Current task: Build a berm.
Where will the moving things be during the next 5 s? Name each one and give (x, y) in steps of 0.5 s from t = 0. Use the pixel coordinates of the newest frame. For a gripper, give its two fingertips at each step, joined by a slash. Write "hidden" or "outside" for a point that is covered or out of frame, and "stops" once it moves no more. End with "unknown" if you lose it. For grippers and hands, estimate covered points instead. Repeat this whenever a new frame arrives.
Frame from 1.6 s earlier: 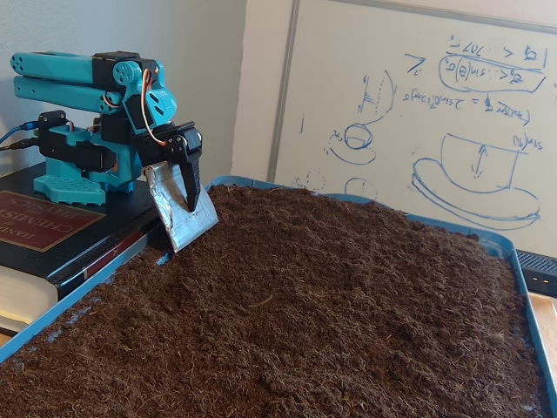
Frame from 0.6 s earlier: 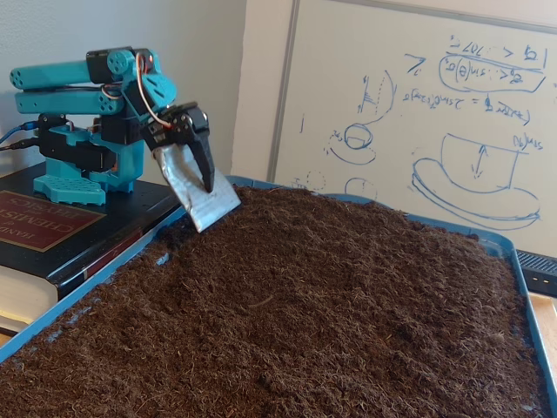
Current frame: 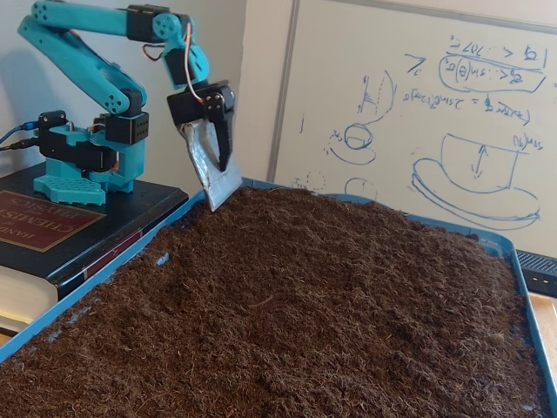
silver scraper blade: (212, 165) (217, 162) (221, 158) (227, 172) (231, 181) (242, 197) (252, 200) (274, 186) (258, 165) (228, 181) (237, 203)
robot gripper: (223, 172)/(215, 174) (223, 172)/(215, 172) (224, 172)/(216, 169) (228, 186)/(220, 183) (230, 195)/(223, 192) (245, 212)/(234, 207) (259, 213)/(247, 210) (281, 197)/(272, 195) (261, 175)/(254, 174) (231, 193)/(224, 191) (241, 215)/(233, 213)

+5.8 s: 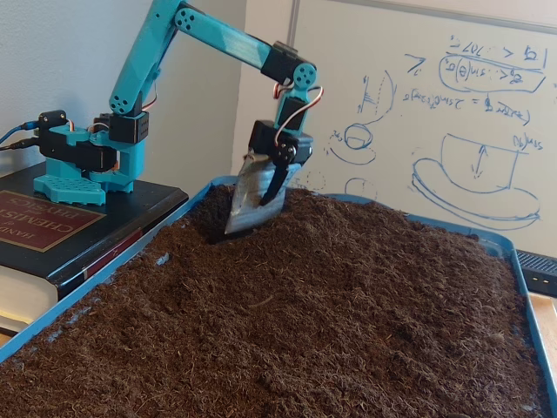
silver scraper blade: (258, 194) (247, 160) (196, 176) (196, 212) (202, 233) (215, 239) (236, 239) (231, 195) (222, 181) (213, 209) (213, 227)
robot gripper: (261, 205)/(254, 203) (251, 171)/(244, 169) (199, 189)/(191, 185) (202, 223)/(191, 220) (208, 246)/(196, 242) (223, 253)/(210, 248) (245, 249)/(233, 247) (238, 204)/(228, 203) (228, 191)/(219, 190) (219, 219)/(210, 218) (219, 239)/(209, 237)

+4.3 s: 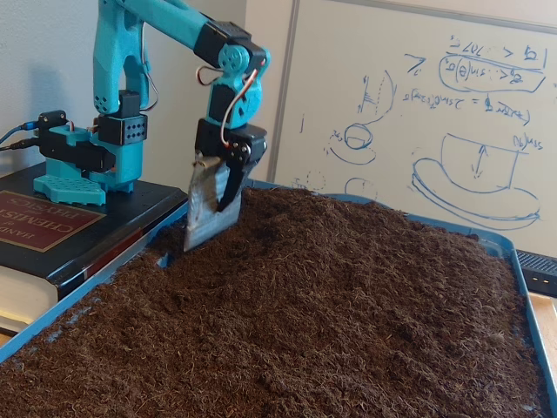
silver scraper blade: (213, 201) (213, 220) (213, 239) (221, 247) (242, 230) (233, 183) (197, 183) (185, 228) (169, 251) (159, 269) (175, 284)
robot gripper: (218, 211)/(211, 210) (219, 231)/(210, 229) (220, 251)/(209, 248) (229, 261)/(217, 257) (250, 244)/(239, 241) (239, 193)/(231, 192) (203, 193)/(194, 192) (192, 235)/(183, 234) (176, 257)/(167, 256) (168, 280)/(157, 277) (188, 299)/(174, 294)

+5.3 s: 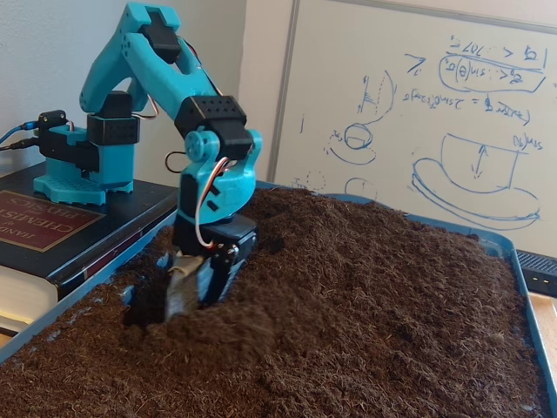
silver scraper blade: (191, 289) (226, 284) (239, 273) (238, 228) (292, 197) (349, 178) (363, 195) (377, 212) (378, 223) (370, 230) (359, 234)
robot gripper: (206, 305)/(191, 300) (242, 304)/(225, 298) (253, 296)/(240, 290) (247, 241)/(237, 239) (303, 206)/(295, 208) (364, 186)/(355, 189) (377, 199)/(369, 204) (391, 213)/(382, 220) (391, 224)/(382, 230) (383, 234)/(374, 238) (371, 240)/(363, 244)

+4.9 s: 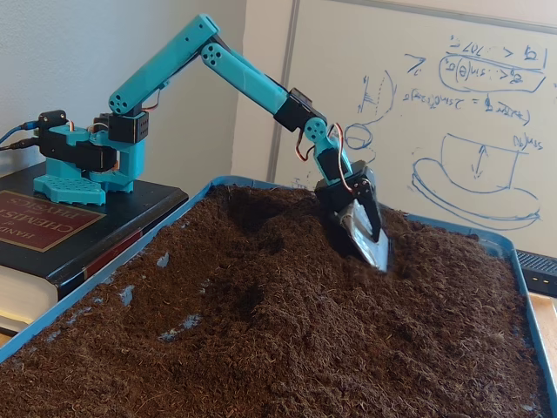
silver scraper blade: (363, 235) (342, 229) (320, 223) (346, 210) (368, 231) (374, 284) (364, 296) (345, 287) (321, 274) (307, 246) (364, 205)
robot gripper: (376, 241)/(367, 245) (352, 237)/(344, 239) (328, 233)/(320, 234) (357, 217)/(349, 220) (380, 235)/(372, 240) (388, 288)/(379, 293) (378, 302)/(369, 306) (356, 295)/(347, 298) (330, 284)/(321, 285) (313, 253)/(305, 254) (378, 214)/(370, 218)

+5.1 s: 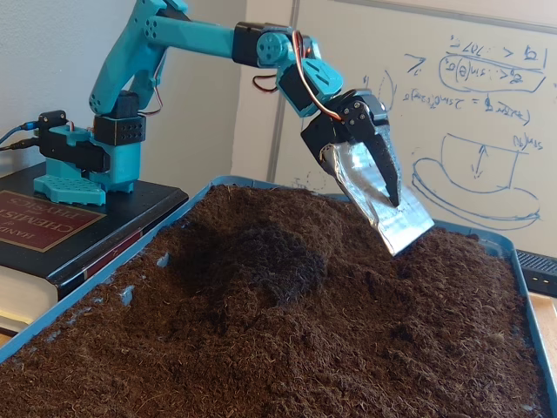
silver scraper blade: (379, 196) (363, 251) (348, 306) (334, 348) (324, 339) (309, 331) (285, 321) (274, 301) (306, 233) (299, 164) (230, 147)
robot gripper: (395, 206)/(386, 211) (381, 260)/(371, 265) (366, 314)/(356, 318) (352, 356)/(341, 360) (339, 349)/(329, 352) (323, 342)/(313, 344) (295, 332)/(286, 332) (281, 310)/(273, 310) (318, 247)/(310, 249) (311, 178)/(303, 180) (242, 160)/(234, 162)

